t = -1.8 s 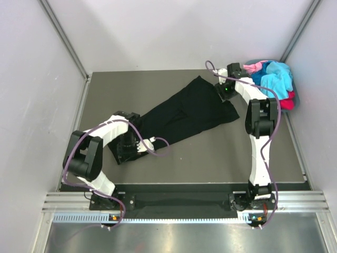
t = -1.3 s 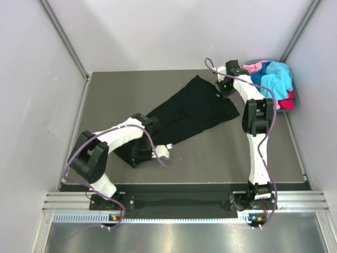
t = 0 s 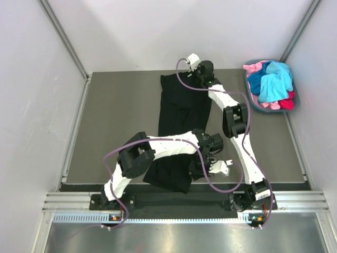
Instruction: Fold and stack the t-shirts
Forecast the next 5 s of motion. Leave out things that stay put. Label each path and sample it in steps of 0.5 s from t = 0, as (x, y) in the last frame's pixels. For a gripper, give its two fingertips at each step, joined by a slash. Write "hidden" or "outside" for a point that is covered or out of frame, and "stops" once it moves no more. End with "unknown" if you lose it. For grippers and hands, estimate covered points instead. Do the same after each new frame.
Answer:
black t-shirt: (180, 130) (180, 130) (180, 130) (180, 130) (180, 130) (180, 130) (180, 130) (178, 130) (176, 126) (176, 123) (176, 123)
robot's left gripper: (196, 179)/(195, 181) (197, 169)/(196, 174) (164, 113)/(171, 120) (161, 110)/(166, 110) (160, 107)/(165, 106) (164, 108)/(164, 108) (163, 108)/(163, 108) (160, 107)/(160, 107) (156, 98)/(156, 98) (144, 102)/(153, 103) (137, 113)/(149, 115)
robot's right gripper: (195, 72)/(195, 72) (197, 70)/(206, 65) (214, 57)/(226, 53) (206, 103)/(216, 101) (209, 104)/(218, 104) (208, 99)/(216, 99) (208, 94)/(209, 94) (202, 88)/(203, 88) (201, 81)/(202, 81) (210, 91)/(217, 90) (214, 108)/(220, 103)

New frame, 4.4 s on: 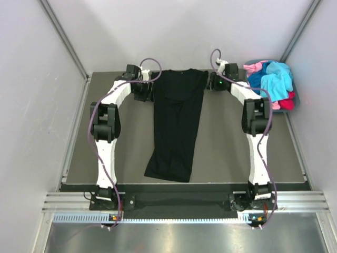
black t-shirt: (176, 123) (176, 123) (176, 123) (176, 123) (176, 123) (176, 122) (179, 112) (183, 109) (184, 113) stops
robot's left gripper: (146, 101)/(154, 102) (138, 111)/(149, 114) (129, 127)/(143, 131) (112, 128)/(127, 131) (109, 128)/(124, 131) (108, 129)/(123, 131) (113, 128)/(126, 131) (140, 117)/(148, 122) (179, 134)/(185, 142) (186, 136)/(192, 145) (183, 144)/(186, 150)
robot's right gripper: (207, 88)/(213, 88) (216, 101)/(222, 98) (196, 138)/(198, 130) (182, 159)/(181, 152) (178, 166)/(176, 157) (177, 166)/(176, 164) (193, 119)/(193, 119) (221, 150)/(221, 150) (222, 152)/(222, 152) (223, 151)/(223, 151) (225, 149)/(225, 149)

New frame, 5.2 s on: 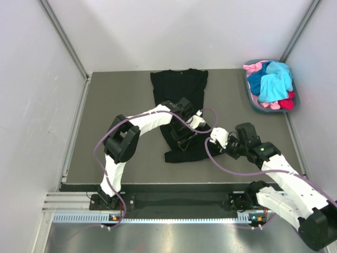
black t-shirt: (184, 115) (185, 115) (185, 116) (185, 116) (185, 116) (185, 116) (181, 115) (163, 119) (159, 121) stops
robot's left gripper: (181, 144)/(185, 150) (184, 146)/(188, 155) (193, 140)/(198, 148) (196, 142)/(200, 149) (198, 149)/(198, 149) (167, 121)/(167, 121) (139, 114)/(139, 114) (100, 109)/(100, 109) (106, 119)/(106, 119) (110, 124)/(110, 124) (111, 125)/(111, 125)
robot's right gripper: (225, 149)/(225, 149) (226, 152)/(226, 152) (230, 151)/(230, 151) (231, 151)/(231, 151) (231, 152)/(231, 152) (231, 152)/(231, 151) (229, 148)/(231, 143) (213, 102)/(216, 98) (200, 87)/(208, 81) (196, 88)/(207, 79) (189, 90)/(195, 82)

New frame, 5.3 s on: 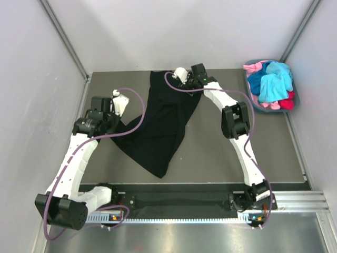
black t-shirt: (159, 121) (164, 125) (164, 123) (166, 123) (167, 123) (168, 123) (168, 124) (168, 124) (167, 124) (166, 119) (170, 117)
robot's left gripper: (111, 126)/(111, 126) (112, 126)/(112, 126) (113, 108)/(113, 108) (129, 115)/(129, 115) (131, 105)/(131, 105) (135, 130)/(135, 130) (135, 125)/(135, 125) (134, 125)/(134, 125) (136, 121)/(136, 121) (137, 98)/(137, 98) (123, 79)/(123, 79)
robot's right gripper: (187, 92)/(189, 87) (197, 101)/(197, 101) (217, 122)/(217, 121) (214, 117)/(218, 112) (206, 89)/(211, 84) (199, 102)/(201, 99) (190, 93)/(199, 83) (188, 97)/(198, 88) (193, 102)/(196, 99) (205, 90)/(205, 90) (224, 119)/(226, 115)

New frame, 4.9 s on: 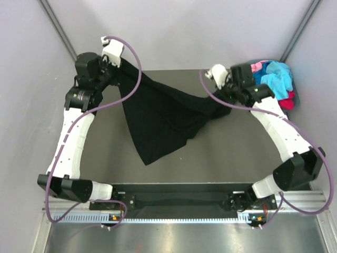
black t-shirt: (164, 112) (179, 125) (181, 126) (182, 126) (181, 121) (174, 104) (165, 95) (167, 111) (169, 127) stops
robot's left gripper: (119, 69)/(119, 69) (133, 93)/(133, 93) (140, 101)/(140, 101) (141, 104)/(141, 104) (140, 103)/(140, 103) (106, 50)/(106, 50) (88, 64)/(88, 64) (103, 62)/(103, 62) (123, 86)/(123, 86) (130, 96)/(130, 96) (131, 98)/(131, 98)
robot's right gripper: (225, 95)/(225, 95) (219, 118)/(223, 112) (229, 111)/(234, 107) (232, 107)/(238, 104) (233, 105)/(233, 105) (246, 46)/(246, 46) (254, 71)/(254, 71) (244, 73)/(245, 72) (231, 98)/(237, 93) (226, 136)/(229, 134) (226, 136)/(230, 134)

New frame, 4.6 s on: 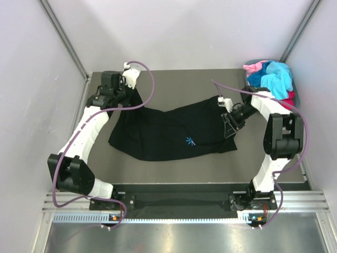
black t-shirt: (170, 129) (170, 129) (170, 129) (170, 129) (169, 128) (169, 128) (170, 129) (170, 129) (170, 129) (175, 133) (179, 137)
robot's left gripper: (131, 96)/(131, 96) (131, 98)/(131, 98) (132, 100)/(132, 100) (131, 101)/(131, 101) (127, 86)/(127, 86) (129, 92)/(129, 92) (131, 95)/(131, 95) (131, 96)/(131, 96) stops
robot's right gripper: (226, 137)/(229, 135) (227, 136)/(231, 133) (228, 136)/(232, 134) (230, 133)/(231, 133) (237, 87)/(238, 86) (233, 132)/(234, 131) (235, 145)/(237, 144) (234, 127)/(236, 125) (232, 144)/(236, 141) (234, 151)/(234, 151) (247, 163)/(249, 160)

